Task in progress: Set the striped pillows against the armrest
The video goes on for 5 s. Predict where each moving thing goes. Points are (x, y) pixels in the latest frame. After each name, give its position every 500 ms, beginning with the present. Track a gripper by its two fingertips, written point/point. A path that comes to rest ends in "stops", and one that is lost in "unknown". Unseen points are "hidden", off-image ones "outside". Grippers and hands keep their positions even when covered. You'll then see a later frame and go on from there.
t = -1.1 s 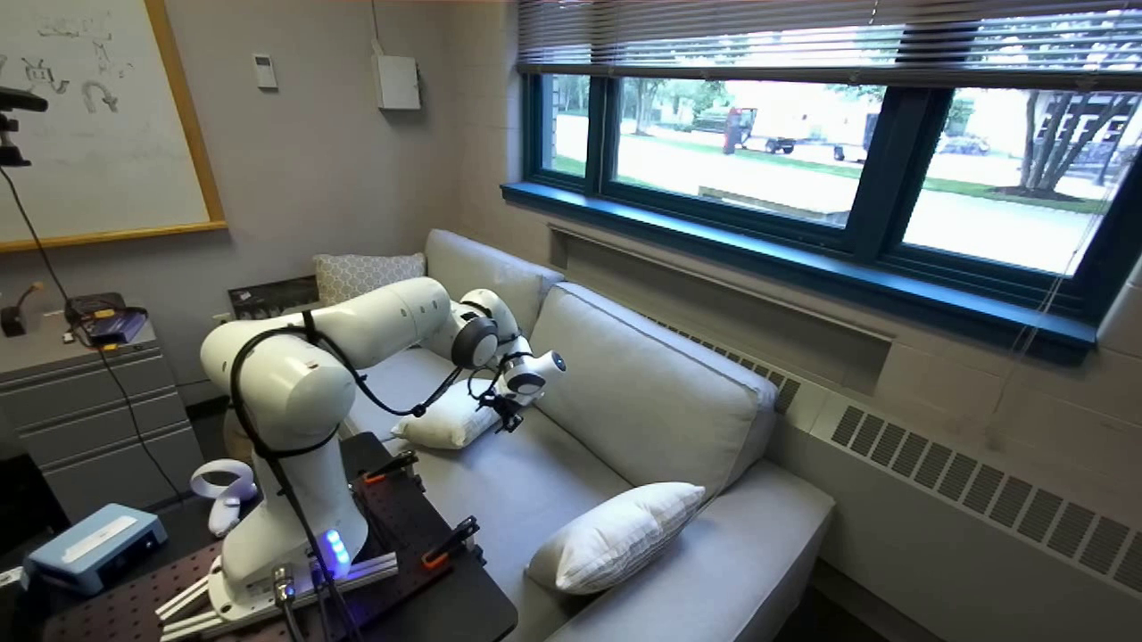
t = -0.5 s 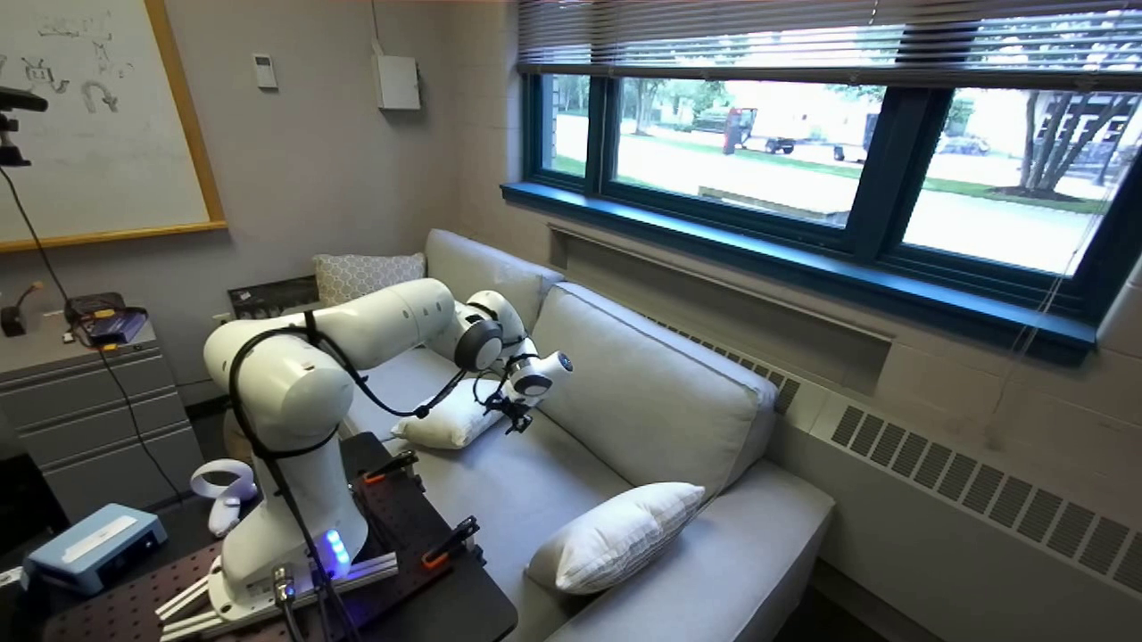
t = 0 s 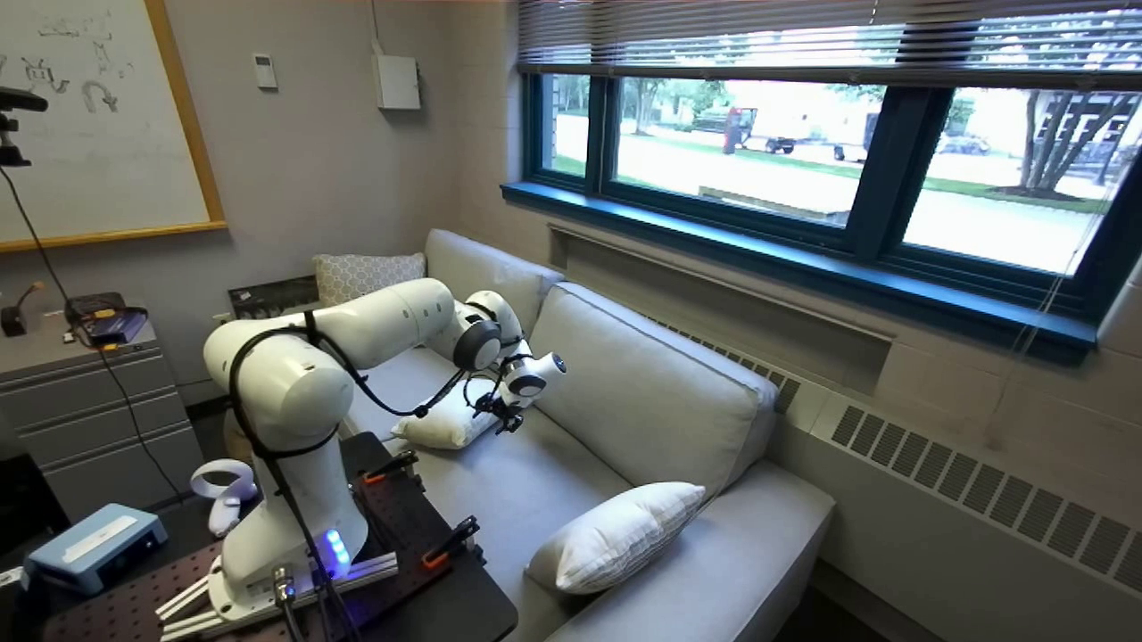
white striped pillow: (455, 412) (455, 412) (455, 412) (455, 412) (455, 412) (455, 411) (457, 407) (467, 408) (476, 408) (509, 410) (534, 412)
gripper: (475, 417)/(496, 432) (475, 414)/(496, 429) (439, 429)/(457, 449) (430, 430)/(447, 451) (437, 424)/(454, 443) (450, 424)/(464, 438) (458, 423)/(462, 427) (481, 424)/(484, 426) (483, 424)/(485, 425) (530, 410)/(533, 412) (564, 408)/(567, 410)

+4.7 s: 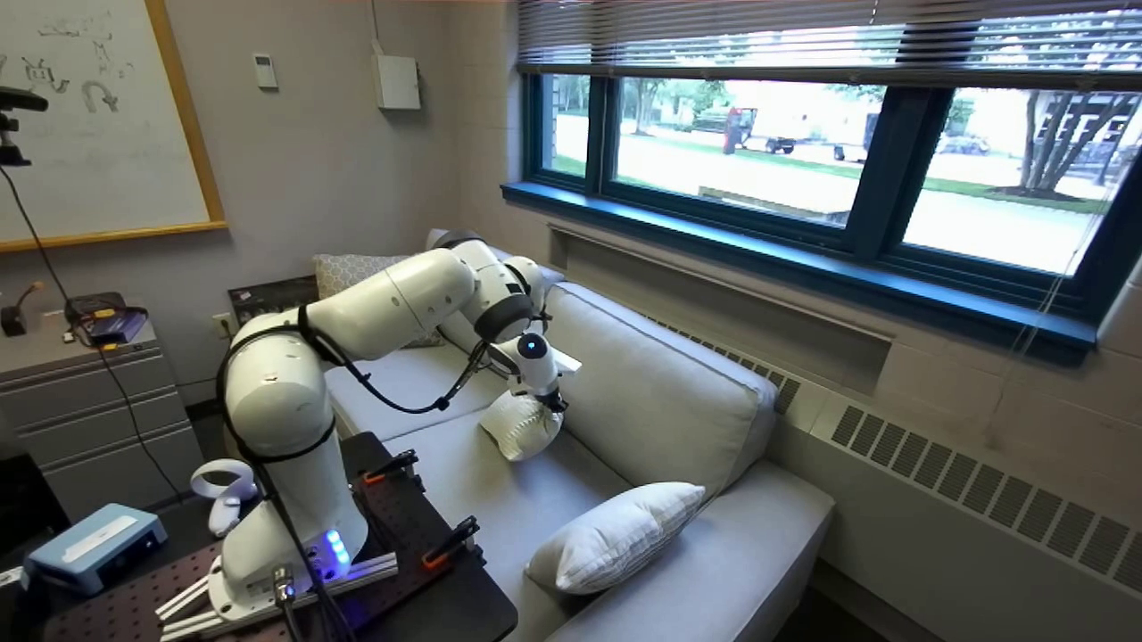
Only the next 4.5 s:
white striped pillow: (525, 410) (541, 414) (544, 417) (545, 426) (533, 445) (542, 452) (562, 459) (571, 464) stops
gripper: (550, 409)/(553, 410) (571, 408)/(573, 410) (577, 411)/(579, 413) (577, 418)/(579, 420) (547, 452)/(550, 454) (550, 484)/(553, 486) (593, 470)/(596, 471) (607, 467)/(609, 469) (603, 469)/(606, 470) (593, 479)/(596, 481)

